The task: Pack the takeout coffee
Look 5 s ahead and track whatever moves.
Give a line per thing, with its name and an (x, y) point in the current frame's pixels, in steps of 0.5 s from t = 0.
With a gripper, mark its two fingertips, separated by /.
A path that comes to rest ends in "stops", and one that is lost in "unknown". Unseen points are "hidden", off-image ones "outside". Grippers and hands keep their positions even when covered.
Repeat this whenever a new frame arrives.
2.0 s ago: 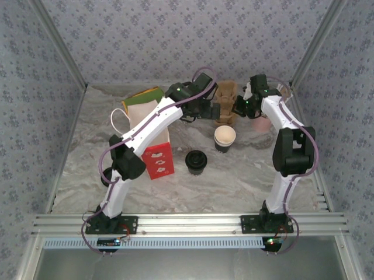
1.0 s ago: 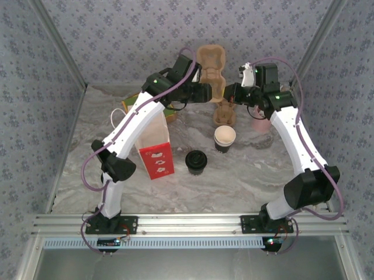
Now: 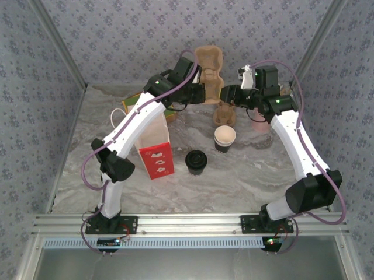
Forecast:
brown pulp cup carrier: (209, 75) (212, 78) (209, 76) (207, 75) (184, 82) (148, 95) (147, 104) (146, 112) (147, 119) (147, 122) (148, 123)
robot's left gripper: (200, 97)/(202, 96) (202, 99)/(204, 99) (203, 99)/(205, 99) (187, 87)/(211, 87) (123, 92)/(150, 88) (81, 126)/(107, 114) (81, 139)/(106, 128) (92, 140)/(115, 130) (103, 137)/(122, 129) (112, 127)/(124, 123) (122, 120)/(123, 120)
robot's right gripper: (219, 94)/(224, 96) (219, 92)/(224, 93) (220, 94)/(221, 94) (220, 93)/(220, 93) (199, 91)/(200, 91) (165, 109)/(166, 109) (157, 122)/(158, 122) (160, 126)/(162, 126) (162, 130)/(164, 130) (162, 134)/(163, 134) (162, 134)/(164, 134)

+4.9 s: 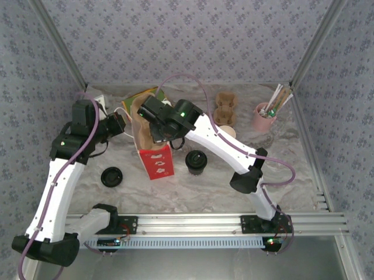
brown pulp cup carrier: (148, 123) (148, 123) (149, 124) (150, 126) (150, 128) (152, 131) (152, 132) (151, 133) (151, 135) stops
red paper bag: (152, 142) (151, 142) (153, 144) (154, 145) (154, 145) (155, 146) (156, 148) stops
robot's left gripper: (121, 121)/(122, 120) (129, 118)/(129, 118) (134, 117)/(134, 117) (132, 117)/(132, 117) (132, 118)/(132, 118) stops
robot's right gripper: (162, 134)/(164, 134) (162, 134)/(163, 134) (162, 133)/(163, 133) (164, 138)/(166, 138) (164, 140)/(166, 140) (167, 140)/(169, 140) (168, 142)/(170, 141) (166, 145)/(168, 144) (166, 146)/(168, 145) (168, 146)/(170, 145) (168, 148)/(170, 148)

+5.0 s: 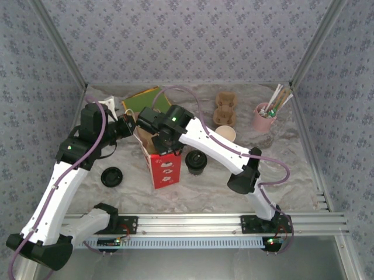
robot's left gripper: (133, 121)/(133, 120) (131, 123)/(137, 121) (126, 126)/(134, 124) (112, 105)/(127, 102) (116, 113)/(130, 110) (112, 120)/(127, 117) (120, 130)/(128, 127) (126, 129)/(127, 129) stops

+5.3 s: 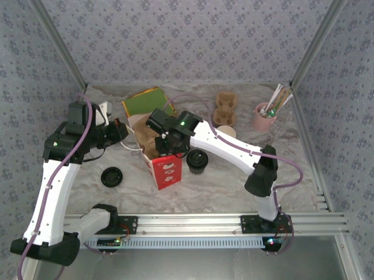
brown pulp cup carrier: (153, 139) (154, 142) (156, 147) (157, 148) (158, 148) (159, 148) (158, 147) (156, 146) stops
robot's right gripper: (164, 154)/(167, 153) (161, 153)/(169, 152) (161, 152)/(170, 152) (161, 151)/(170, 150) (159, 150)/(169, 148) (158, 151)/(170, 148) (155, 149)/(167, 147) (150, 147)/(157, 145) (154, 143)/(160, 143) (154, 142)/(165, 141) (157, 140)/(166, 141)

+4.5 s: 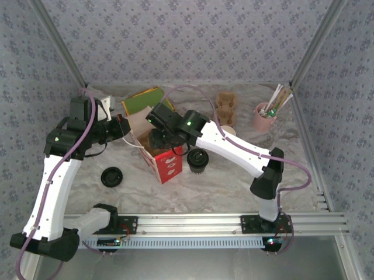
robot's left gripper: (129, 126)/(129, 126) (129, 127)/(129, 127) (124, 127)/(125, 127) (123, 132)/(123, 132) (113, 113)/(123, 109) (142, 109)/(147, 104) (155, 109)/(160, 104) (154, 104)/(159, 99) (157, 107)/(161, 104) (156, 110)/(160, 107) (151, 111)/(155, 107)

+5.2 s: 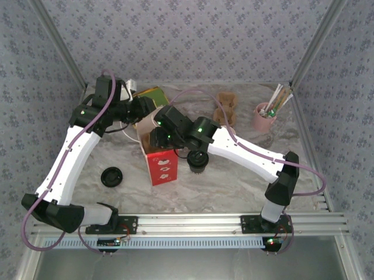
brown pulp cup carrier: (157, 148) (157, 148) (157, 148) (157, 148) (157, 148) (157, 148) (157, 148) (157, 148) (155, 150) (151, 154) (159, 149)
red paper bag: (157, 146) (157, 146) (154, 146) (154, 146) (154, 146) (154, 146) (154, 146) (154, 146) (153, 147) (150, 149) (153, 146)
robot's left gripper: (151, 111)/(155, 107) (151, 112)/(155, 109) (133, 103)/(144, 97) (104, 135)/(123, 129) (117, 142)/(132, 137) (119, 140)/(133, 135) (120, 139)/(133, 134) (121, 139)/(133, 134) (127, 134)/(128, 134) (123, 126)/(124, 126) (124, 129)/(124, 129)
robot's right gripper: (154, 140)/(162, 140) (153, 132)/(162, 132) (171, 124)/(181, 124) (158, 126)/(170, 123) (157, 131)/(170, 127) (155, 133)/(172, 126) (157, 134)/(172, 127) (161, 133)/(173, 127) (167, 130)/(168, 129) stops

